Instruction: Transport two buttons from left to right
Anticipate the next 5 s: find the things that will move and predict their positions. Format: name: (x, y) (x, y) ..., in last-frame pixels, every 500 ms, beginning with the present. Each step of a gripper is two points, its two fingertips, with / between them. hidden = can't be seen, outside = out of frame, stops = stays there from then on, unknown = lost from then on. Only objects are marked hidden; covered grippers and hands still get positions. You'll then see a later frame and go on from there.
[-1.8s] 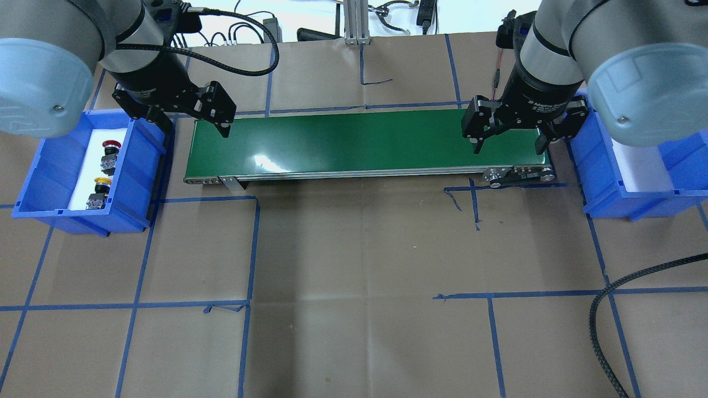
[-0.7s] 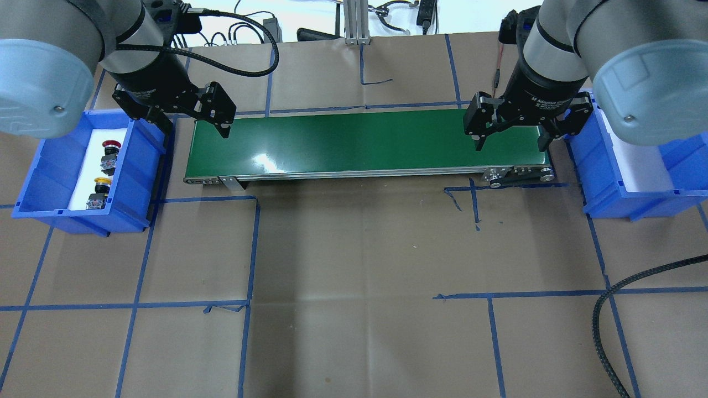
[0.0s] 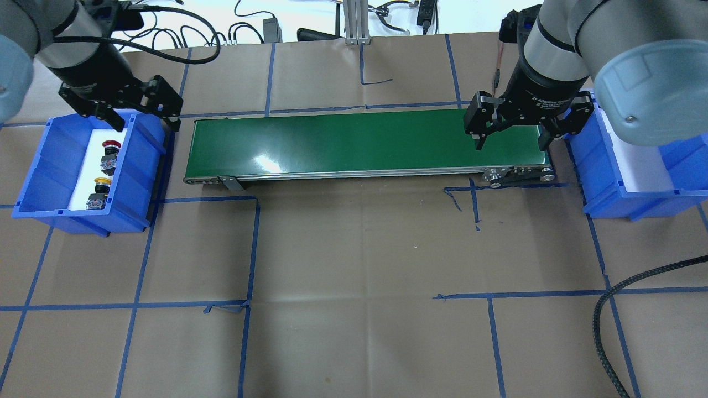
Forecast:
yellow-capped push button: (98, 193) (98, 193) (98, 193) (98, 193) (98, 193) (98, 193) (98, 193) (98, 193) (96, 192) (76, 178) (57, 155)
robot's left gripper: (125, 128)/(176, 128) (51, 142)/(98, 140) (21, 156)/(65, 153) (36, 165)/(78, 163) (57, 180)/(97, 178) (76, 192)/(114, 191) (83, 197)/(120, 196) (89, 199)/(124, 198) (97, 198)/(114, 198) (76, 185)/(94, 185) (48, 161)/(68, 160)

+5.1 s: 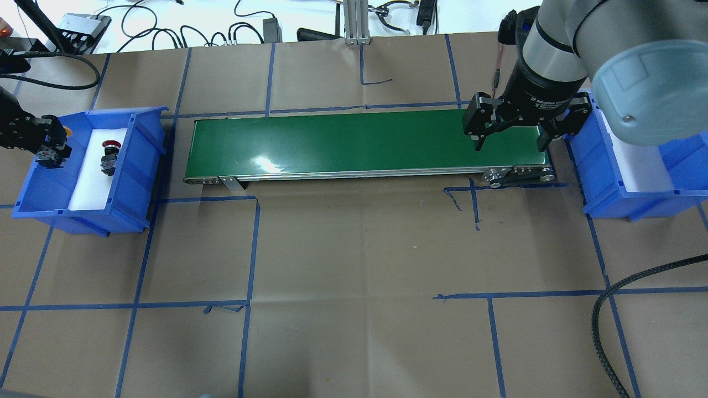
yellow-capped push button: (53, 148) (116, 144) (179, 139) (238, 136) (247, 147) (257, 147) (266, 146) (276, 146) (287, 145) (297, 145) (307, 144)
robot's left gripper: (50, 155)/(70, 154) (119, 130)/(139, 128) (194, 126)/(214, 124) (234, 142)/(252, 141) (241, 152)/(258, 151) (225, 136)/(262, 133) (198, 101)/(243, 97) (161, 88)/(207, 83) (82, 97)/(127, 93) (47, 118)/(89, 115) (59, 128)/(99, 126)

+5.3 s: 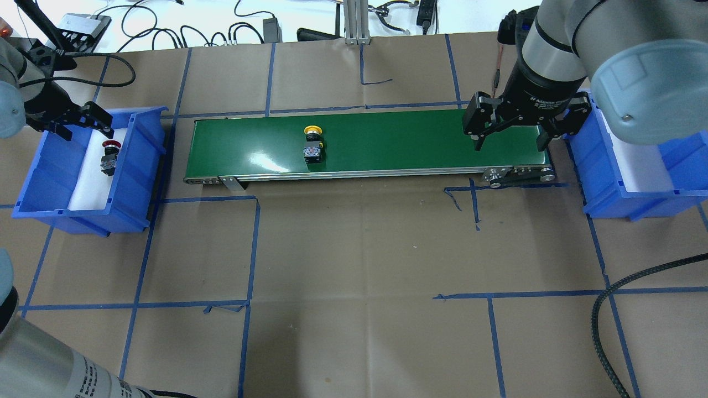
yellow-capped push button: (313, 144) (323, 143) (333, 143) (343, 143) (354, 142) (364, 141) (375, 141) (385, 140) (396, 140) (407, 139) (418, 139)
red-capped push button: (110, 157) (110, 157) (110, 157) (110, 157) (109, 155) (99, 144) (76, 126) (94, 109) (166, 107) (226, 118) (245, 133)
robot's left gripper: (71, 136)/(110, 134) (85, 149)/(122, 147) (90, 152)/(127, 150) (97, 157)/(133, 155) (104, 158)/(131, 156) (96, 146)/(112, 145) (65, 127)/(83, 126) (84, 110)/(103, 109) (166, 104)/(184, 103) (225, 120)/(243, 117) (241, 135)/(258, 134)
robot's right gripper: (479, 144)/(537, 145) (479, 144)/(537, 145) (479, 145)/(537, 146) (479, 145)/(536, 146) (479, 146)/(536, 147) (478, 145)/(535, 146) (467, 122)/(521, 124) (453, 108)/(501, 113) (456, 100)/(503, 103) stops

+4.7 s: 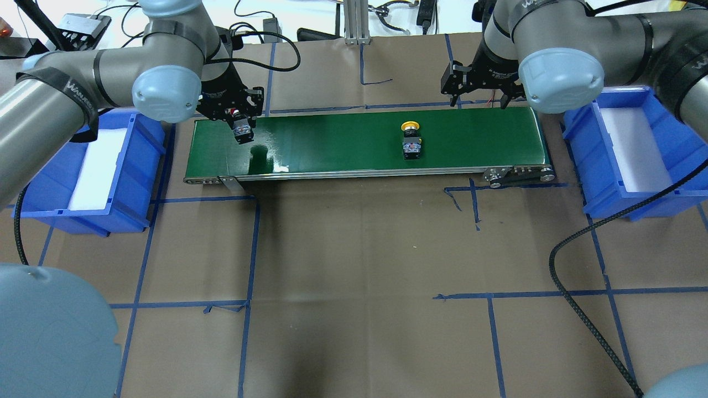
yellow-capped push button: (412, 139) (422, 138) (434, 138) (443, 138) (453, 137) (465, 137) (484, 132) (555, 98) (621, 70) (628, 109) (635, 148)
red-capped push button: (241, 125) (247, 137) (248, 141) (256, 141) (264, 142) (274, 140) (285, 140) (295, 140) (305, 139) (314, 139) (323, 138)
robot's left gripper: (235, 126)/(253, 124) (241, 138)/(257, 137) (241, 140)/(257, 140) (228, 130)/(263, 129) (210, 105)/(252, 105) (185, 103)/(235, 103) (175, 118)/(228, 119) (171, 126)/(224, 126) (165, 125)/(218, 124) stops
robot's right gripper: (455, 100)/(502, 103) (454, 102)/(500, 105) (452, 99)/(497, 102) (457, 104)/(502, 107) (458, 115)/(499, 119) (454, 121)/(494, 125) (462, 130)/(485, 131) (505, 102)/(521, 102) (609, 60)/(627, 58) (661, 100)/(678, 99) (636, 145)/(652, 144)

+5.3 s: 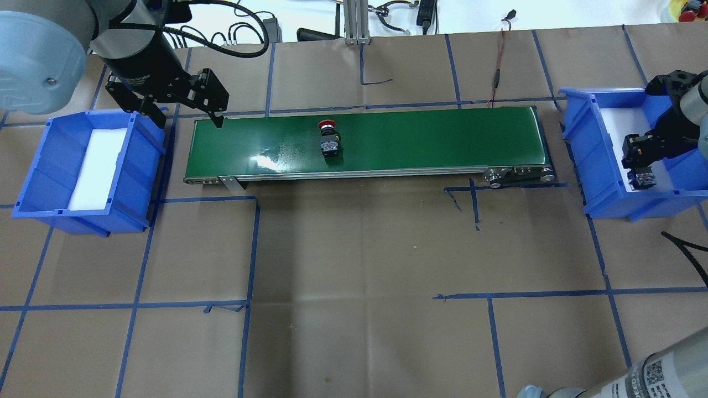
red-capped push button: (329, 138) (339, 137) (349, 137) (359, 137) (369, 136) (378, 136) (389, 135) (400, 135) (410, 135) (421, 134) (431, 134)
robot's right gripper: (628, 162)/(643, 161) (623, 170)/(638, 170) (619, 159)/(661, 159) (642, 118)/(687, 119) (608, 65)/(660, 65) (531, 66)/(584, 57) (496, 76)/(550, 69) (493, 79)/(546, 72) (492, 82)/(544, 76) (483, 91)/(530, 87) (466, 105)/(510, 102)

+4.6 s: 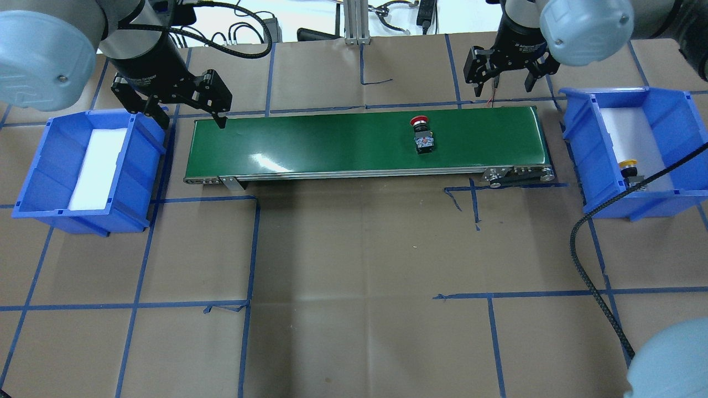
red-capped push button: (423, 134) (432, 134) (444, 133) (455, 133) (465, 133) (478, 129) (520, 107) (608, 69) (625, 87) (637, 107) (630, 126)
robot's right gripper: (481, 91)/(527, 87) (465, 107)/(509, 104) (459, 116)/(501, 115) (445, 122)/(485, 123) (444, 133)/(481, 134) (461, 133)/(484, 134) (506, 108)/(525, 110) (593, 68)/(614, 68) (628, 82)/(648, 82) (627, 106)/(646, 107) (618, 127)/(636, 128)

